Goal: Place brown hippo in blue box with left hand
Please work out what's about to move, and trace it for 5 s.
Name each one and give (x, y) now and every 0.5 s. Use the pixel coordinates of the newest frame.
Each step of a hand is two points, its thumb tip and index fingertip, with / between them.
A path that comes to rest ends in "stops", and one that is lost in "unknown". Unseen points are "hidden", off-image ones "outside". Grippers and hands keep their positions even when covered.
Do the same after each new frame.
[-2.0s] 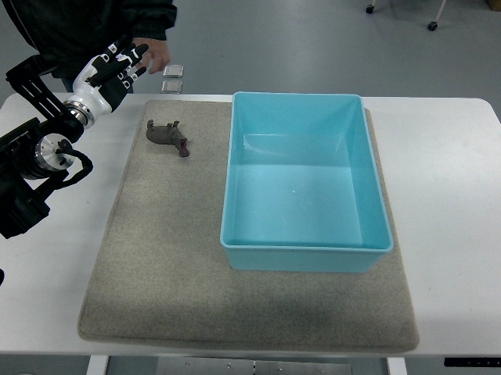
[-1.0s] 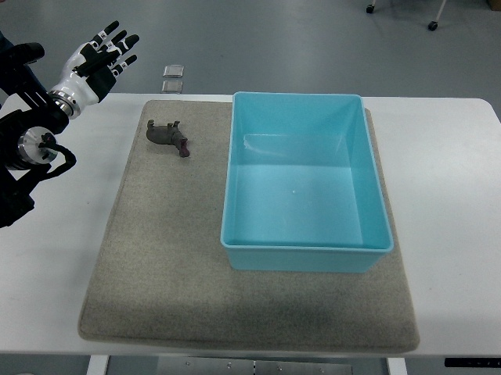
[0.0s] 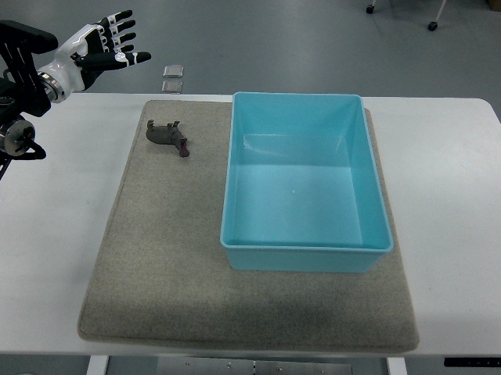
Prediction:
brown toy hippo: (167, 136) (167, 136) (167, 136) (167, 136) (167, 136) (167, 136) (167, 136) (167, 136) (167, 136) (168, 134) (179, 60)
black and white robot hand: (149, 56)/(131, 12) (154, 103)/(154, 46) (155, 133)/(171, 78) (151, 148)/(172, 95) (149, 147)/(169, 101) (150, 143)/(166, 106) (155, 145)/(171, 113) (160, 146)/(175, 117) (160, 145)/(174, 124) (160, 141)/(171, 122) (173, 71)/(181, 47)

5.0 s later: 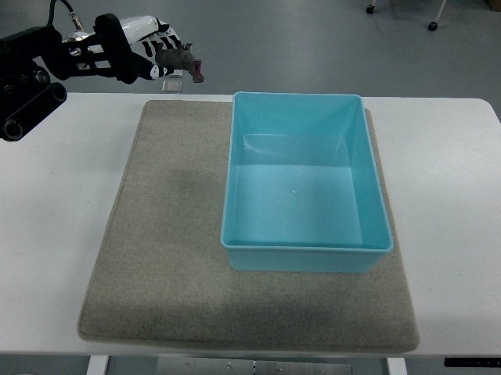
brown toy hippo: (179, 60) (269, 107) (304, 178) (308, 200) (307, 207) stops
black and white robot hand: (172, 70)/(181, 47) (258, 114)/(276, 92) (292, 181)/(314, 166) (293, 205)/(328, 181) (290, 214)/(341, 177) (254, 143)/(279, 116) (208, 49)/(195, 38) (166, 14)/(136, 1) (148, 35)/(119, 17) (152, 48)/(123, 30) (162, 50)/(135, 32)

